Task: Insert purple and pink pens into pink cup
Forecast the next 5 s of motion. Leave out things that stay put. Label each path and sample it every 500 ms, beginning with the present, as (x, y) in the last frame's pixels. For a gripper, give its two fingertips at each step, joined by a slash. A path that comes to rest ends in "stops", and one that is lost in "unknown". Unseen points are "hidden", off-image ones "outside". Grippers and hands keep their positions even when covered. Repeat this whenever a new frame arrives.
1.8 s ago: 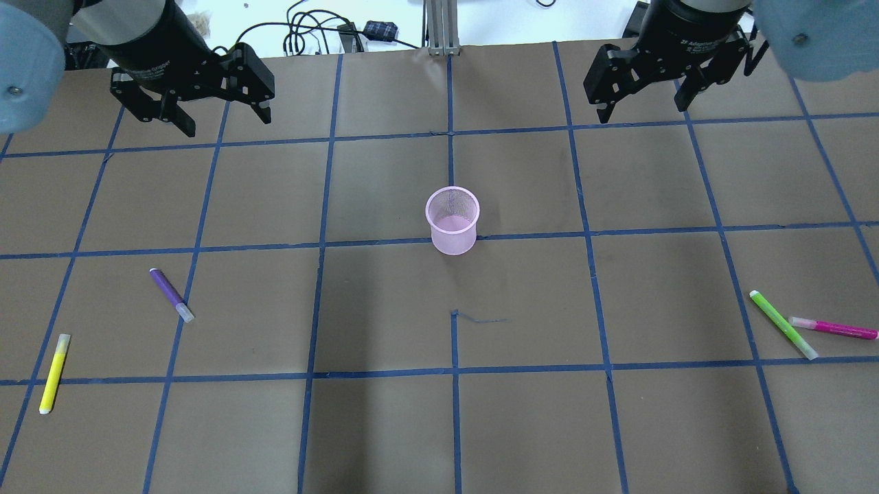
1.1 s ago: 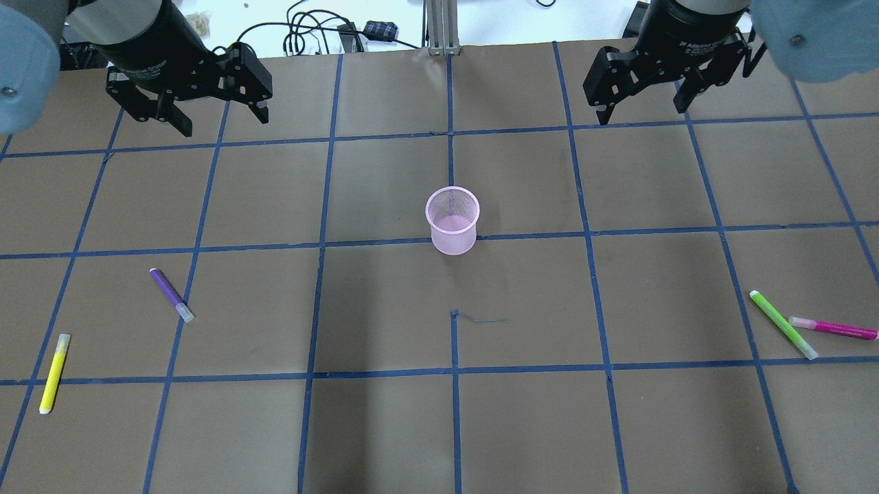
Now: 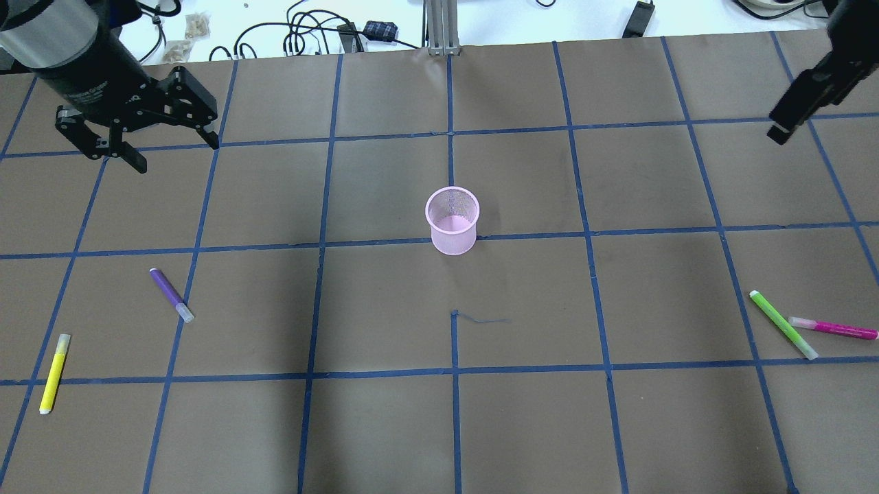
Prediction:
purple pen: (172, 295) (172, 295) (172, 295) (172, 295) (172, 295) (172, 295) (172, 295) (172, 295) (171, 289) (169, 269) (171, 247)
pink pen: (835, 328) (835, 328) (835, 328) (835, 328) (835, 328) (835, 328) (838, 325) (855, 298) (856, 236) (785, 169) (620, 170)
robot's left gripper: (149, 168)/(215, 145) (104, 233)/(150, 194) (112, 274)/(151, 235) (111, 294)/(152, 261) (119, 296)/(160, 264) (131, 292)/(169, 259) (137, 292)/(172, 261) (151, 287)/(167, 273) (154, 278)/(162, 271) (154, 253)/(162, 247) (154, 225)/(163, 220)
robot's right gripper: (779, 137)/(832, 100) outside outside outside outside (874, 342)/(868, 305) (868, 336)/(866, 322) outside outside (836, 170)/(839, 159) (636, 183)/(642, 174)

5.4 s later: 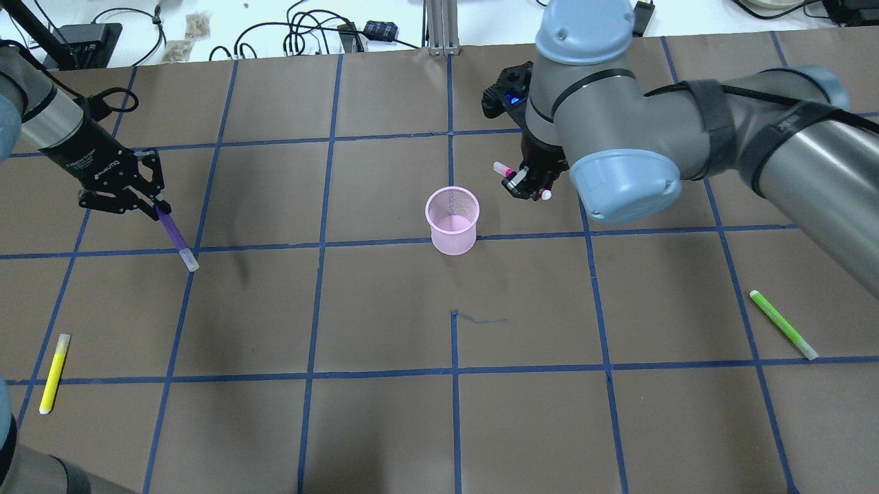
purple pen: (176, 237) (181, 232) (180, 232) (177, 232) (200, 218) (249, 191) (323, 166) (391, 166) (432, 175) (447, 189) hidden
pink pen: (522, 181) (478, 186) (467, 217) (455, 221) stops
robot's left gripper: (160, 216)/(169, 210) (165, 210)/(174, 205) (164, 210)/(173, 205) (162, 209)/(171, 204) (183, 194)/(192, 189) (235, 163)/(246, 159) (306, 134)/(316, 130) (378, 133)/(389, 129) (414, 151)/(424, 146) (426, 164)/(435, 159) (420, 162)/(430, 157)
robot's right gripper: (537, 195)/(546, 188) (486, 202)/(496, 196) (479, 230)/(489, 223) (476, 211)/(513, 189) (568, 121)/(630, 99) (638, 120)/(710, 104) (641, 132)/(712, 116) stops

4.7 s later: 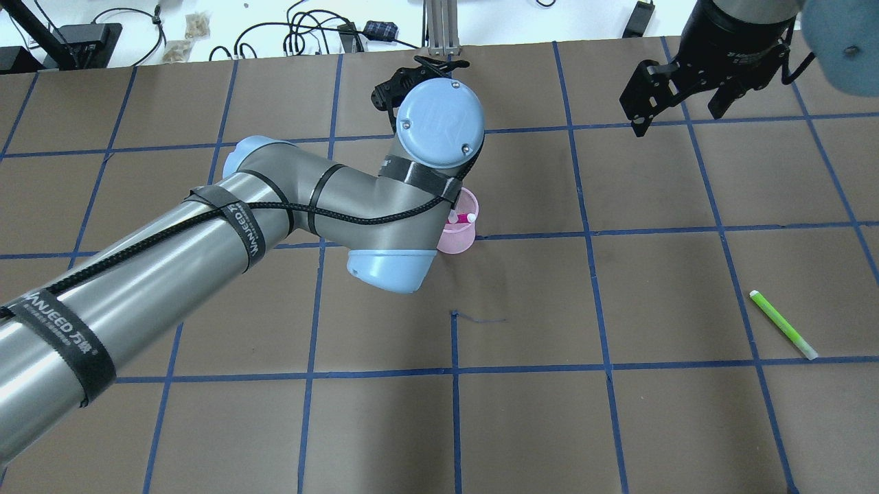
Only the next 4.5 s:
robot's left gripper: (423, 163)/(433, 158) (419, 165)/(429, 161) (420, 170)/(430, 165) (403, 171)/(436, 154) (338, 142)/(391, 119) (278, 146)/(339, 125) (259, 151)/(324, 136) (245, 151)/(312, 140) (233, 145)/(302, 144) (223, 147)/(294, 149)

